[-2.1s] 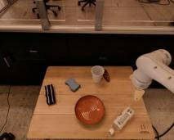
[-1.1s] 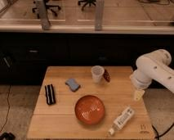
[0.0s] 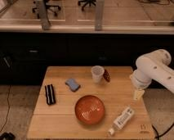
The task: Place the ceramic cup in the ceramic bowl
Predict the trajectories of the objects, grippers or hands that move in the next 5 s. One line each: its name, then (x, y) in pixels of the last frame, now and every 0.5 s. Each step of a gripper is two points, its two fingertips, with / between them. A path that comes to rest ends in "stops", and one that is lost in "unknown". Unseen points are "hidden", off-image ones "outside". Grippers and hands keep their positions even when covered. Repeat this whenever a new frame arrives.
robot's right gripper: (134, 100)/(129, 80) (127, 94)/(122, 75) (122, 90)/(116, 72) (118, 87)/(111, 69) (116, 83)/(108, 67) (113, 80)/(105, 64) (111, 79)/(102, 64) (109, 80)/(99, 66) (107, 80)/(97, 66) (106, 80)/(96, 68) (106, 81)/(96, 68)

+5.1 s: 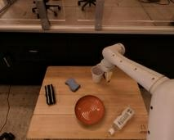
white ceramic cup: (98, 74) (98, 74) (98, 72) (99, 71) (99, 70) (99, 71) (99, 72) (99, 77) (97, 83) (94, 90) (91, 96)
robot's right gripper: (106, 81)/(96, 69) (106, 81)/(96, 70) (102, 78)/(99, 74) (102, 75)/(101, 73) (102, 74)/(101, 72) (102, 74)/(101, 73) (104, 77)/(103, 75) (104, 81)/(102, 79) (103, 88)/(101, 86) (99, 95)/(98, 93) (95, 101)/(93, 99)

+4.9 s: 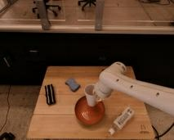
white ceramic cup: (91, 95) (89, 97) (88, 99) (89, 102) (90, 104) (91, 105) stops
robot's right gripper: (96, 100)/(95, 98) (94, 103)/(92, 100) (96, 107)/(89, 99) (96, 108)/(89, 99) (96, 109)/(89, 99) (99, 111)/(88, 96) (100, 111)/(87, 94) (100, 111)/(88, 93) (100, 110)/(88, 93) (100, 109)/(88, 92) (101, 109)/(89, 91)

